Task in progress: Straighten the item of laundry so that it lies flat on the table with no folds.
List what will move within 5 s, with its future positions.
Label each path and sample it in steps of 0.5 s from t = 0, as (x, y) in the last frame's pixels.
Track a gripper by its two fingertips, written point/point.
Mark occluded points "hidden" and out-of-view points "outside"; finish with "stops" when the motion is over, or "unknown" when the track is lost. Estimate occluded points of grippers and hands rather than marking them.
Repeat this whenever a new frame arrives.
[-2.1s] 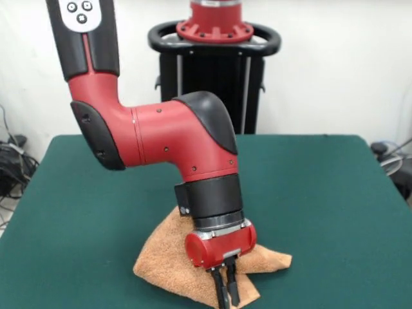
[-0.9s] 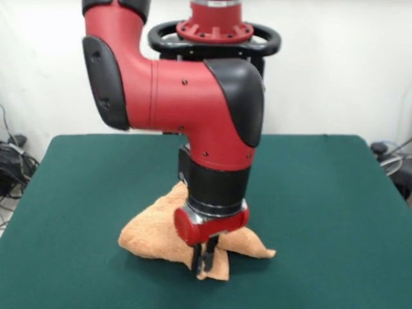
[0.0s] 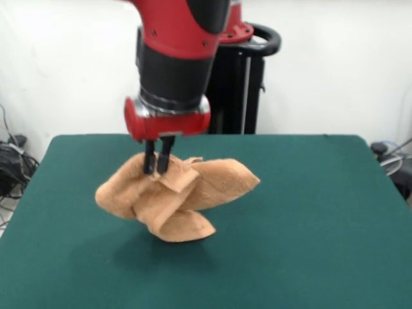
orange towel: (173, 194) (154, 184) (148, 174) (142, 162) (140, 144) (121, 123) (83, 121) (58, 132) (33, 140) (15, 130) (6, 101)
gripper: (155, 166)/(155, 166) (135, 139)/(135, 139) (135, 112)/(135, 112) (139, 78)/(139, 78) (135, 42)/(135, 42) (103, 13)/(103, 13) (62, 15)/(62, 15) (13, 29)/(13, 29) outside outside outside

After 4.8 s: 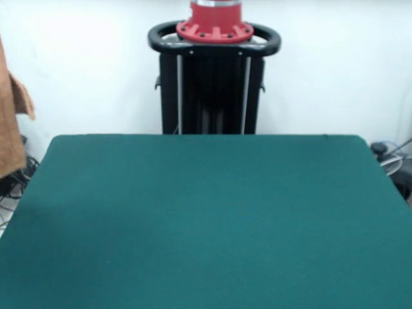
orange towel: (8, 116) (13, 82) (48, 86) (71, 87) (47, 91) (35, 114) (49, 157) (75, 182) (89, 186) (105, 187) (122, 191)
gripper: outside outside outside outside outside outside (21, 29)/(21, 29) (79, 73)/(79, 73) (110, 79)/(110, 79) (136, 80)/(136, 80) (170, 90)/(170, 90)

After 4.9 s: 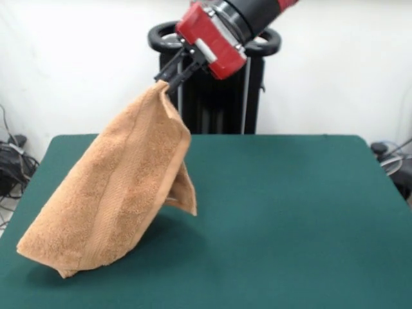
orange towel: (117, 189) (134, 194) (147, 202) (153, 208) (166, 211) stops
gripper: (159, 85)/(159, 85) (189, 100)/(189, 100) (213, 124)/(213, 124) (230, 144)/(230, 144) (250, 156)/(250, 156) (284, 162)/(284, 162) (319, 167)/(319, 167) (305, 173)/(305, 173) (254, 177)/(254, 177) (225, 169)/(225, 169) (212, 175)/(212, 175)

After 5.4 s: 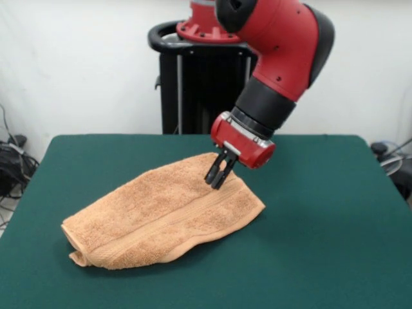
gripper: (212, 184)/(212, 184) (220, 193)/(220, 193) (237, 204)/(218, 191) (245, 209)/(226, 197) (256, 217)/(236, 205) (259, 220)/(239, 209) (264, 227)/(243, 216) (265, 227)/(245, 216) (268, 214)/(248, 205) (268, 212)/(249, 204) (266, 217)/(246, 209)

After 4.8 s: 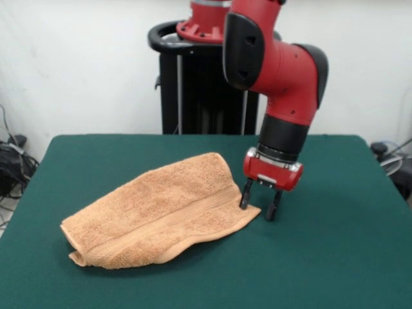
orange towel: (161, 213) (161, 213) (164, 215) (164, 215) (165, 215) (166, 215) (167, 215) (191, 220) (231, 229) (262, 235) (281, 237)
gripper: (267, 217)/(246, 209) (266, 218)/(246, 210) (257, 216)/(257, 216) (257, 216)/(257, 216) (259, 216)/(259, 216) (260, 215)/(260, 215) (263, 213)/(263, 213) (291, 210)/(291, 210) (346, 218)/(346, 218) (387, 226)/(387, 226) (409, 239)/(409, 239)

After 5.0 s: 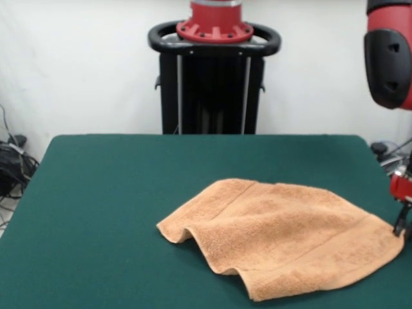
orange towel: (281, 237) (296, 239) (303, 239) stops
gripper: (408, 238)/(408, 238) outside outside outside (401, 240)/(378, 227) (330, 215)/(311, 203) (256, 207)/(241, 197) (200, 203)/(188, 194) (191, 201)/(178, 193) (201, 204)/(187, 197) (216, 210)/(201, 204)

